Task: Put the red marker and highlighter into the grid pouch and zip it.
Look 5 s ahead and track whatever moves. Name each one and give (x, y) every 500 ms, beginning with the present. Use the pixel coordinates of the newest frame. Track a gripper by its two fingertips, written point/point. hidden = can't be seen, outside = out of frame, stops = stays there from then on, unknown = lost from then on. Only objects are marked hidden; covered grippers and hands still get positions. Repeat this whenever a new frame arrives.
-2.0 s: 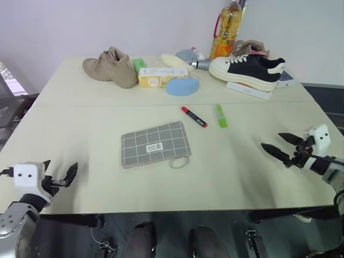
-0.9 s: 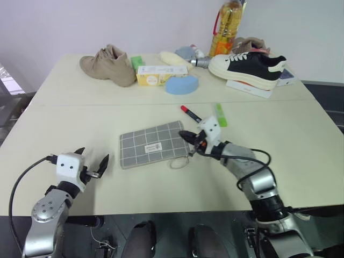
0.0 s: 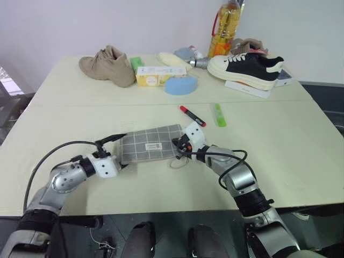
gray grid pouch: (152, 144) (152, 141) (160, 129) (164, 119) (166, 119) (175, 124) (176, 114) (152, 115) (139, 116) (141, 114) (151, 115)
red and black marker: (193, 117) (193, 117) (193, 117) (193, 117) (193, 117) (193, 117) (195, 114) (195, 114) (194, 114) (193, 116) (187, 120)
left gripper: (127, 134)/(130, 164) (138, 147)/(134, 154) (141, 137)/(142, 141) (145, 130)/(147, 134) (147, 131)/(149, 134) (158, 131)/(160, 135) (156, 125)/(160, 128) (134, 126)/(137, 130) (121, 128)/(125, 131) (123, 126)/(126, 129) (131, 126)/(134, 130)
right gripper: (172, 142)/(172, 139) (174, 142)/(174, 139) (194, 127)/(207, 117) (199, 124)/(211, 116) (191, 120)/(196, 117) (158, 140)/(160, 138) (152, 150)/(161, 135) (175, 133)/(185, 120) (192, 119)/(198, 114) (197, 121)/(200, 118) (193, 125)/(195, 121)

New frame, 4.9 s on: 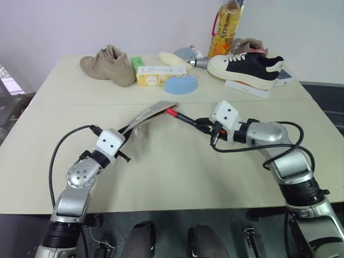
gray grid pouch: (150, 114) (154, 122) (171, 133) (166, 126) (161, 122) (162, 119) (163, 117) (170, 126) (176, 129) (183, 114) (190, 113)
red and black marker: (187, 119) (188, 124) (179, 139) hidden hidden hidden hidden hidden hidden hidden hidden
green highlighter: hidden (220, 116) (220, 116) (220, 116) (216, 118) (209, 121) (203, 125) (194, 132) (187, 134) (190, 113) (199, 109)
left gripper: (130, 125)/(133, 128) (136, 131)/(139, 135) (156, 142)/(156, 146) (149, 134)/(151, 138) (145, 130)/(147, 134) (146, 129)/(149, 132) (147, 127)/(150, 130) (156, 134)/(158, 138) (162, 136)/(164, 140) (162, 122)/(166, 125) (166, 119)/(170, 122)
right gripper: (193, 125)/(195, 120) (194, 128)/(197, 123) (183, 141)/(184, 137) (200, 119)/(210, 108) (208, 119)/(223, 109) (206, 125)/(215, 116) (204, 131)/(208, 123) (197, 137)/(199, 129) (190, 142)/(192, 132) (184, 140)/(192, 123) (171, 133)/(178, 124)

